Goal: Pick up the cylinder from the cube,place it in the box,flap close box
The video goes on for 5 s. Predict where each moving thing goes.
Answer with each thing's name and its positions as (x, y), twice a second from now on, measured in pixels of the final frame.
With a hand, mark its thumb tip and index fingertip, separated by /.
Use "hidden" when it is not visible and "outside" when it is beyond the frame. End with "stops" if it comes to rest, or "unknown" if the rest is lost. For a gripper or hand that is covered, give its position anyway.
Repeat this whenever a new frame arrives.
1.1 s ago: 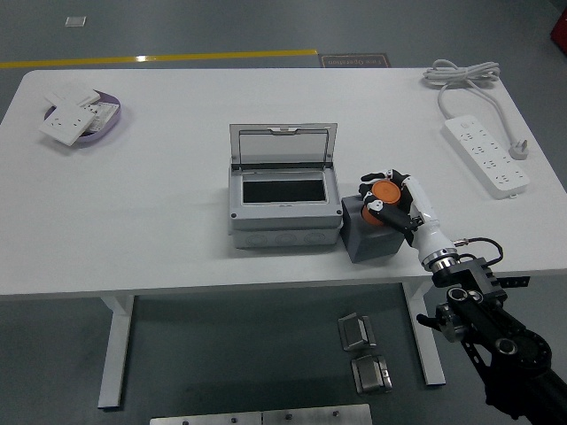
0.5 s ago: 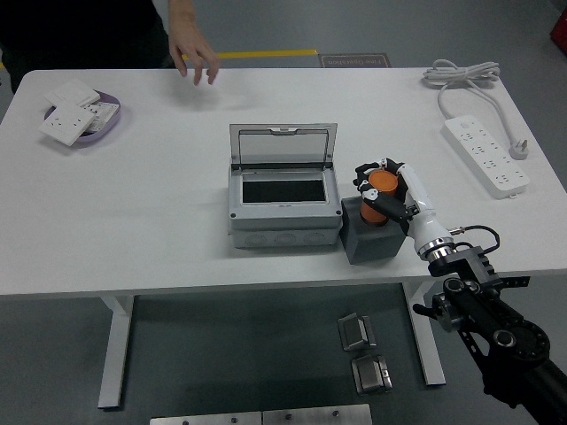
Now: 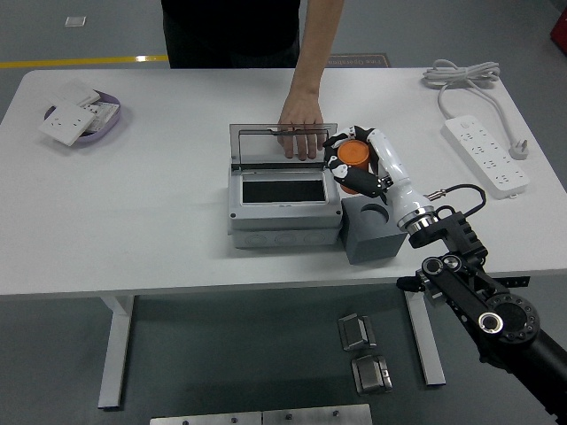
orange cylinder: (353, 166) (299, 169) (282, 179) (281, 179) (273, 187) (266, 192) stops
transparent hinged box lid: (283, 146) (283, 146) (283, 146) (283, 146) (283, 146) (283, 146) (283, 146) (283, 147) (283, 153) (283, 164) (283, 184)
white and black robot hand: (331, 166)/(325, 144) (274, 181)/(264, 163) (259, 196)/(248, 177) (258, 195)/(245, 174) (252, 195)/(243, 171) (260, 151)/(260, 128) (279, 97)/(285, 76) (296, 125)/(302, 107) (283, 157)/(288, 134) (273, 176)/(276, 152) (273, 199)/(272, 173)
human hand: (280, 143)/(289, 158) (278, 137)/(282, 156) (279, 135)/(279, 157) (281, 135)/(278, 157) (281, 135)/(279, 157) (281, 135)/(279, 158) (281, 133)/(279, 158) (279, 130)/(279, 158) (276, 123)/(279, 158) stops

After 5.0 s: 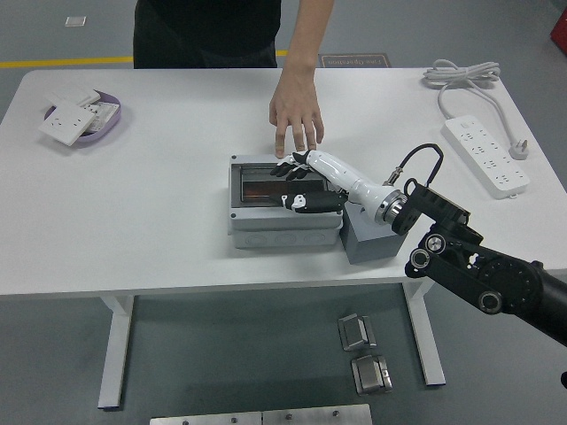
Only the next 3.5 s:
white and black robot hand: (273, 199)/(272, 173) (328, 152)/(330, 130) (401, 102)/(404, 85) (444, 91)/(446, 77) (448, 91)/(452, 77) (438, 103)/(442, 88) (434, 109)/(438, 95) (421, 111)/(426, 95)

